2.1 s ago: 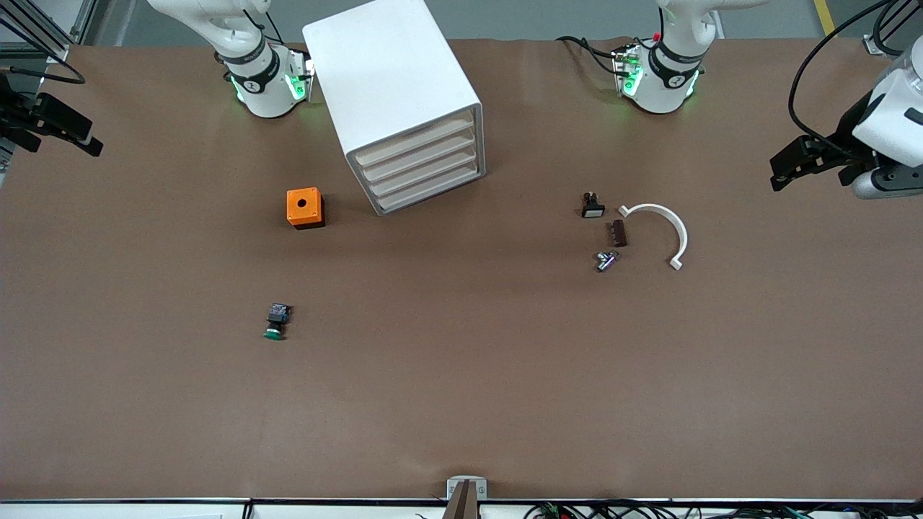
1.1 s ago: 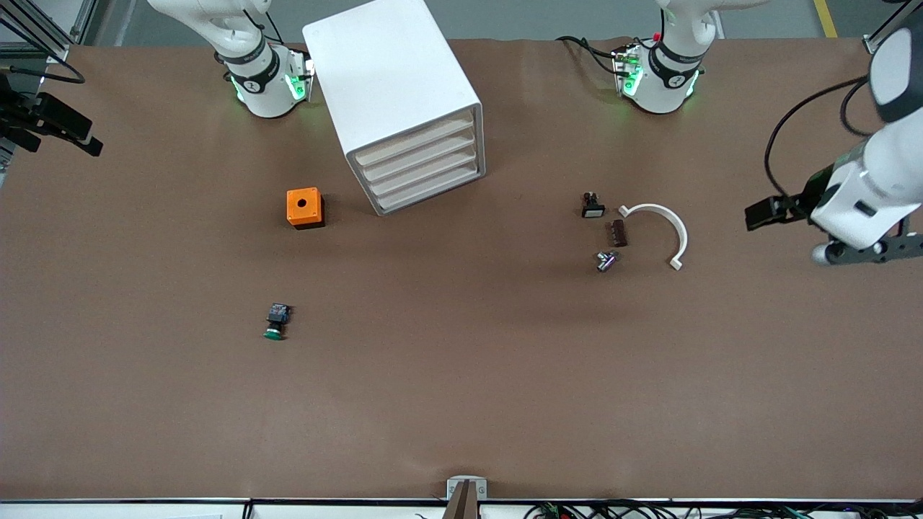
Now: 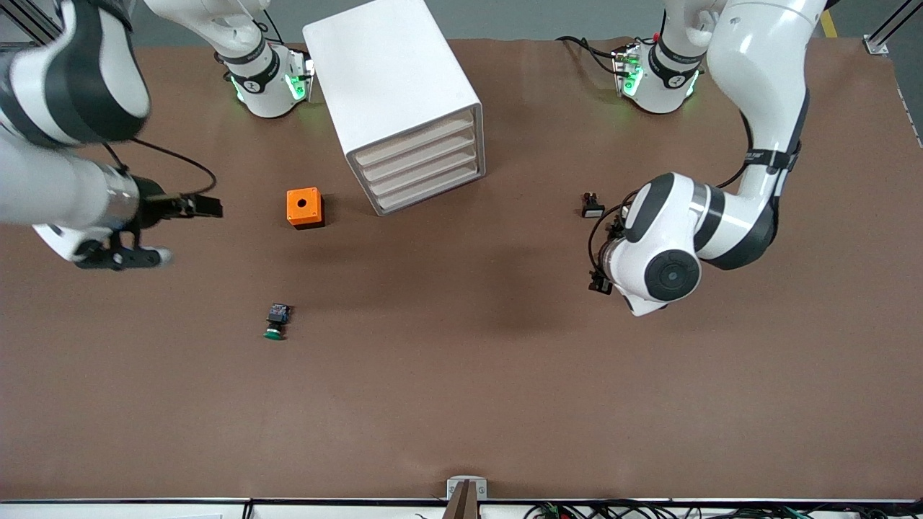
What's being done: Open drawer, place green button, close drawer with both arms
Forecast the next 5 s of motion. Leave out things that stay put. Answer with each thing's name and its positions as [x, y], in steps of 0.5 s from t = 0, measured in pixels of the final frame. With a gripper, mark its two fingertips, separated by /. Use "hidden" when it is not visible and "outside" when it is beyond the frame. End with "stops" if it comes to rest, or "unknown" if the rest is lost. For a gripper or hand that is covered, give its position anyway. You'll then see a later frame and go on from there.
green push button: [277, 321] [277, 321] [277, 321] [277, 321] [277, 321] [277, 321] [277, 324] [277, 326] [300, 306] [336, 272] [391, 243]
white drawer: [405, 138] [405, 138] [405, 138] [405, 138] [405, 138] [405, 138] [410, 149] [417, 163] [425, 179] [434, 195] [436, 199]
robot's left gripper: [593, 271]/[608, 232] [570, 255]/[580, 218] [535, 236]/[545, 199] [481, 220]/[479, 188] [450, 192]/[445, 170] [436, 176]/[430, 157] [431, 167]/[429, 161] [442, 184]/[441, 181] [457, 214]/[456, 210] [495, 270]/[485, 246] [570, 326]/[561, 288]
robot's right gripper: [173, 214]/[221, 212] [222, 272]/[263, 271] [236, 295]/[275, 301] [247, 300]/[285, 306] [251, 314]/[287, 320] [257, 312]/[292, 319] [269, 312]/[292, 317] [274, 315]/[289, 318] [282, 303]/[299, 305] [333, 251]/[350, 260] [408, 215]/[419, 230]

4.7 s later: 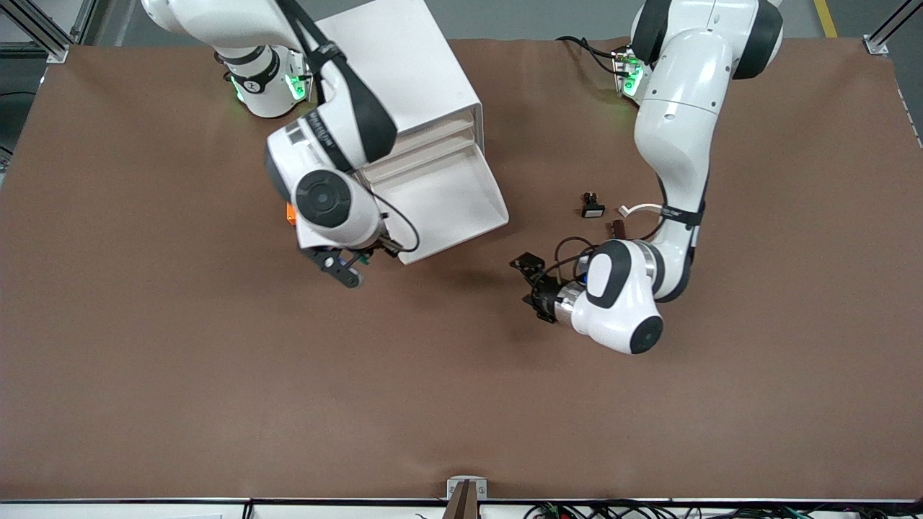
green push button: [366, 252] [406, 237] [431, 233] [438, 232] [440, 229] [441, 228] [441, 228] [429, 202] [417, 176] stops
white drawer: [436, 199] [436, 199] [436, 199] [436, 199] [436, 199] [436, 199] [436, 199] [422, 171] [407, 143] stops
robot's left gripper: [522, 294]/[510, 262] [601, 344]/[597, 301] [656, 335]/[679, 296] [648, 300]/[686, 278] [563, 290]/[602, 277] [511, 278]/[547, 266] [456, 253]/[491, 240] [420, 210]/[453, 197] [407, 190]/[440, 177] [435, 240]/[467, 221] [598, 313]/[632, 283]
robot's right gripper: [370, 231]/[386, 242] [419, 213]/[429, 229] [448, 215]/[457, 229] [445, 214]/[454, 228] [443, 206]/[458, 230] [402, 169]/[431, 205] [242, 159]/[287, 184] [90, 170]/[139, 177] [42, 177]/[95, 181] [66, 178]/[121, 180] [59, 177]/[115, 182]

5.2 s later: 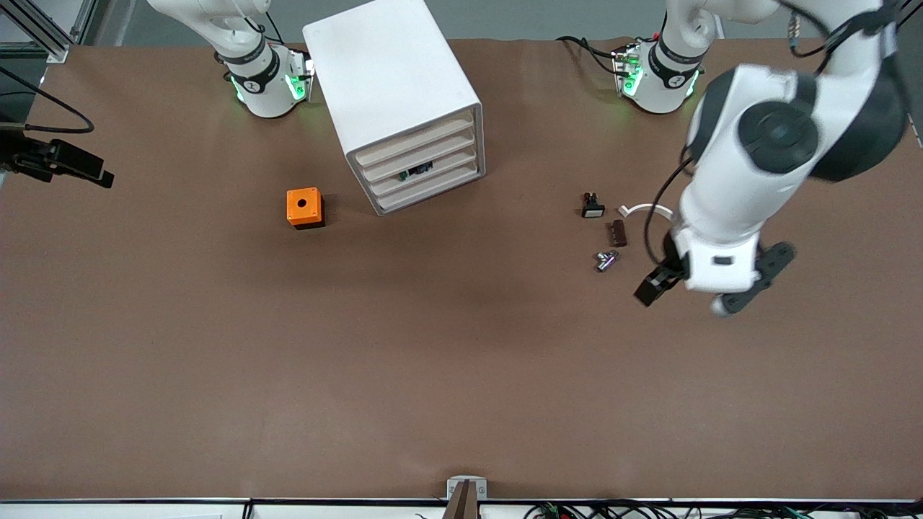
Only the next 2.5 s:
robot's left gripper: [649, 297]/[686, 263] [762, 241]/[815, 215] [809, 189]/[873, 174] [796, 181]/[858, 167] [795, 172]/[857, 158] [788, 170]/[851, 158]
robot's right gripper: [54, 177]/[110, 182] [51, 177]/[107, 182] [39, 183]/[98, 182] [37, 166]/[97, 163] [32, 146]/[93, 144] [32, 149]/[92, 147]

